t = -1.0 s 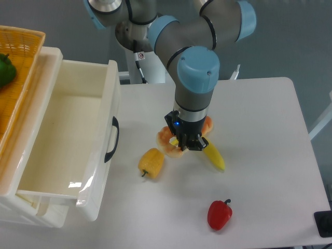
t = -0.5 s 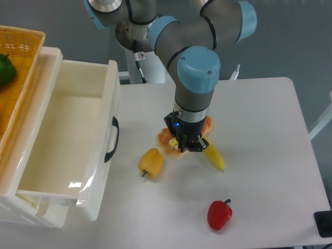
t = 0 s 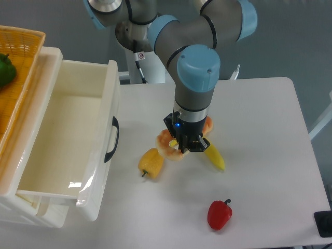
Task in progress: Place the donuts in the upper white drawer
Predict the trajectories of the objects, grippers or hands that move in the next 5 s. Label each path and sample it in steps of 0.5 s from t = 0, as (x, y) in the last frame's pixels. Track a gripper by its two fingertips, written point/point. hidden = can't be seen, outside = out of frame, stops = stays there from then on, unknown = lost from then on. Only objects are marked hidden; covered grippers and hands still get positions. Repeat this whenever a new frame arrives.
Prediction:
ring-shaped glazed donut: (172, 145) (167, 146) (157, 131) (137, 118) (112, 107) (89, 105) (76, 109) (66, 113) (64, 112) stops
gripper: (186, 150)/(183, 148) (180, 151)/(177, 149) (173, 135)/(170, 133) (155, 119)/(151, 117) (128, 108)/(124, 107) (107, 109)/(101, 106) (95, 114)/(88, 111) (92, 122)/(75, 114) (93, 122)/(73, 112) stops

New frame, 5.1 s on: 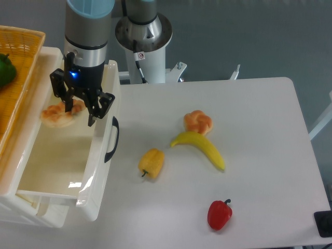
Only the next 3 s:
ring-shaped glazed donut: (63, 113) (68, 139) (76, 171) stops
gripper: (91, 123)/(70, 112) (90, 125)/(67, 113) (91, 124)/(66, 112) (114, 130)/(86, 117) (153, 141)/(124, 131) (178, 143)/(146, 134) (193, 148)/(165, 136)

